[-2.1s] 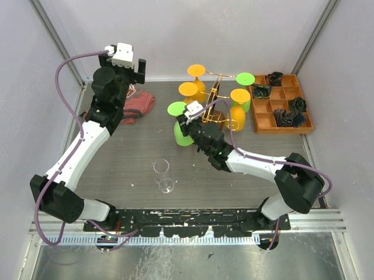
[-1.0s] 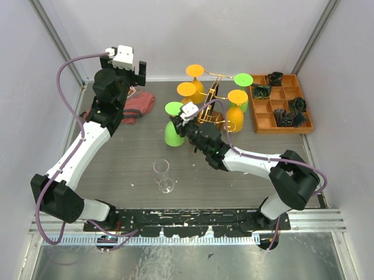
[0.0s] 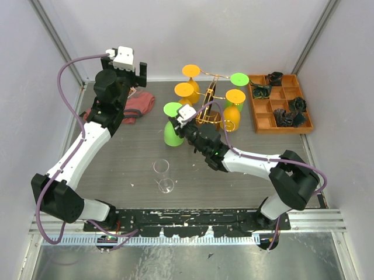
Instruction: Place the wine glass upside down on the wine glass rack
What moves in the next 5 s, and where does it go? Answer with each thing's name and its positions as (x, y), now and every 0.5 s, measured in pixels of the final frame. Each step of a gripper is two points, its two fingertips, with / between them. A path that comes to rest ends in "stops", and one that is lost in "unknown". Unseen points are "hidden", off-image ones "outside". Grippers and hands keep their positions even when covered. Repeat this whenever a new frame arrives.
robot's left gripper: (119, 61)/(143, 65) (120, 64)/(144, 68) (120, 64)/(144, 68) (121, 65)/(144, 69) (120, 66)/(143, 70) (115, 73)/(139, 77) (112, 85)/(136, 90) (112, 85)/(136, 90) (108, 83)/(133, 84) (107, 87)/(131, 87) (107, 89)/(131, 89)
robot's right gripper: (169, 118)/(173, 114) (171, 119)/(174, 116) (172, 118)/(175, 116) (169, 119)/(171, 117) (170, 120)/(173, 118) (177, 122)/(180, 120) (188, 128)/(194, 124) (184, 124)/(191, 120) (172, 158)/(177, 152) (166, 167)/(172, 160) (167, 163)/(168, 163)

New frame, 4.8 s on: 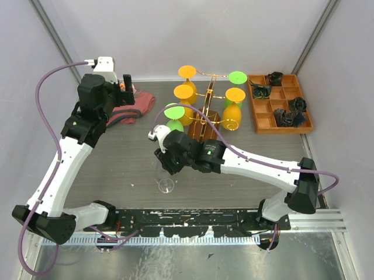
clear wine glass: (164, 175) (165, 161) (157, 130) (149, 115) (145, 111) (140, 106) (141, 102) (145, 97) (145, 95) (145, 95) (142, 90)
robot's left gripper: (107, 88)/(131, 88) (106, 94)/(129, 90) (107, 109)/(117, 90) (127, 112)/(123, 92) (136, 107)/(132, 94) (137, 101)/(135, 96) (137, 98)/(137, 94) (140, 89)/(140, 87) (141, 86)/(141, 84) (139, 85)/(138, 80) (137, 81)/(137, 80)
robot's right gripper: (164, 166)/(168, 162) (172, 155)/(173, 154) (170, 116)/(171, 116) (160, 109)/(160, 108) (153, 108)/(153, 107) (151, 106)/(152, 105) (153, 105)/(154, 104) (158, 100)/(159, 100) stops

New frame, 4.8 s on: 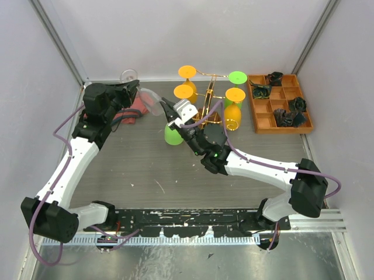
clear wine glass: (144, 94) (136, 79) (122, 71) (152, 102) (204, 137) (212, 138) (215, 139) (219, 140) (223, 141) (227, 141) (229, 139)
robot's left gripper: (137, 82)/(137, 81) (127, 61)/(127, 61) (120, 45)/(121, 45) (164, 88)/(165, 89) (205, 132)/(205, 133) (215, 131)/(216, 131) (216, 128)/(217, 129) (220, 127)/(221, 128) (225, 127)/(226, 128) (233, 131)/(234, 132) (229, 134)/(240, 145)
robot's right gripper: (160, 99)/(161, 98) (157, 106)/(162, 101) (163, 100)/(185, 85) (217, 55)/(243, 51) (242, 58)/(268, 57) (249, 61)/(275, 61) (250, 62)/(277, 61) (250, 64)/(277, 63) stops

